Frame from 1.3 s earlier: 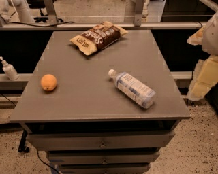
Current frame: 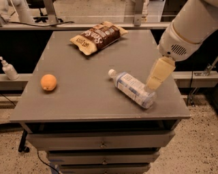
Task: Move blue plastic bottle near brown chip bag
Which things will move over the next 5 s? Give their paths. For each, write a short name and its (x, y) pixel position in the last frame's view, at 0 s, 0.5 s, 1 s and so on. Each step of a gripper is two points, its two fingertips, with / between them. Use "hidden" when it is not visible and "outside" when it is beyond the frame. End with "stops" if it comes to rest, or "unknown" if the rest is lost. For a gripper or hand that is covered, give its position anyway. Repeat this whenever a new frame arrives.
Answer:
clear plastic bottle with blue label: (134, 89) (134, 89) (134, 89) (134, 89) (134, 88) (133, 78) (131, 67) (128, 58) (123, 52) (118, 48) (114, 46)
robot gripper with yellow fingers: (147, 90)/(159, 48) (136, 95)/(150, 56) (124, 100)/(140, 64) (116, 102)/(133, 72) (120, 90)/(128, 78) (120, 79)/(128, 68) (120, 68)/(127, 57) (117, 59)/(125, 50) (114, 54)/(121, 44) (109, 50)/(116, 41) (106, 49)/(113, 40)

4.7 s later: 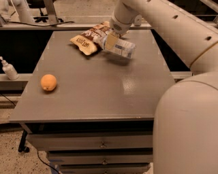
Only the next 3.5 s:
clear plastic bottle with blue label: (116, 47) (115, 47) (116, 48) (116, 50) (116, 52) stops
robot gripper with yellow fingers: (107, 49)/(114, 40) (106, 50)/(113, 40) (107, 50)/(114, 41) (107, 54)/(115, 40) (108, 58)/(115, 39) (114, 61)/(122, 37) (130, 62)/(139, 32) (147, 64)/(157, 27)

